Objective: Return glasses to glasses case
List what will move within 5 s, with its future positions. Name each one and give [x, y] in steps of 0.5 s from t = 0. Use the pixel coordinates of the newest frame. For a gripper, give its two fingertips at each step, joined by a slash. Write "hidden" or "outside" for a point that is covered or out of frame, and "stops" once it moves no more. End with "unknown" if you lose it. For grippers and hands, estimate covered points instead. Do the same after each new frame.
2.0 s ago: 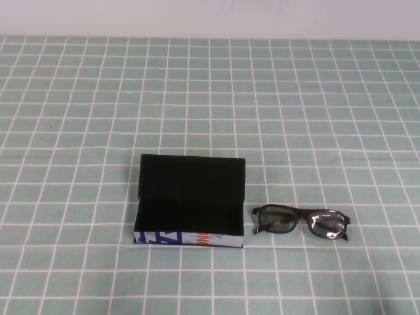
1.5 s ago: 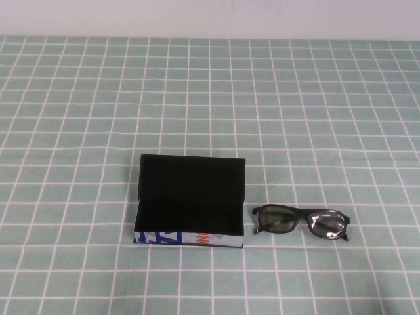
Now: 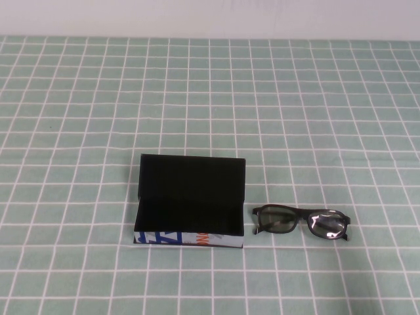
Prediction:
robot's left gripper: outside outside outside outside outside [78, 209]/[78, 209] [85, 204]/[85, 204] stops
robot's right gripper: outside outside outside outside outside [349, 150]/[349, 150] [313, 196]/[318, 184] [299, 212]/[305, 195] [296, 220]/[302, 204] [294, 223]/[298, 213] [296, 220]/[296, 218]

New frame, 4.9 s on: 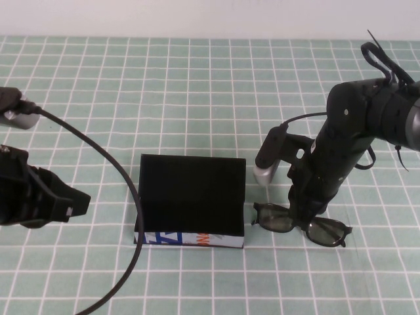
black-framed glasses: [301, 225] [287, 200] [262, 181] [201, 198] [196, 212] [190, 220] [191, 223] [191, 226] [192, 228] [190, 237] [189, 243]
black glasses case: [190, 201] [190, 201] [190, 201] [192, 203] [192, 203] [192, 203] [192, 203] [192, 206] [192, 208] [193, 217] [192, 223]
robot's left gripper: [85, 207]/[85, 207] [85, 207]/[85, 207] [77, 204]/[77, 204] [73, 196]/[73, 196] [73, 196]/[73, 196] [73, 196]/[73, 196] [78, 203]/[78, 203] [148, 245]/[148, 245] [171, 261]/[171, 261] [177, 268]/[177, 268] [169, 266]/[169, 266]
robot's right gripper: [295, 220]/[296, 218] [290, 197]/[290, 196] [260, 175]/[260, 174] [190, 193]/[190, 192] [191, 210]/[191, 209] [190, 213]/[191, 206] [191, 198]/[192, 193] [202, 108]/[202, 108] [201, 117]/[201, 117] [205, 160]/[205, 160] [195, 174]/[195, 174]

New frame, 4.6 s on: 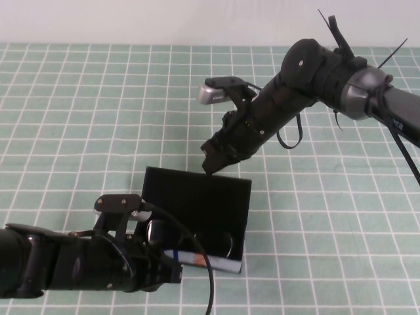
black-framed glasses: [190, 240] [188, 243] [190, 231] hidden hidden hidden hidden hidden hidden hidden hidden
robot's left gripper: [177, 268]/[177, 268] [169, 265]/[169, 265] [169, 252]/[169, 252] [168, 251]/[168, 251] [178, 172]/[178, 172] [31, 265]/[31, 265] outside outside outside outside outside
robot's right gripper: [207, 167]/[207, 167] [188, 171]/[188, 171] [177, 217]/[177, 217] [184, 217]/[184, 217] [222, 49]/[222, 49] [329, 3]/[329, 3] outside outside stops

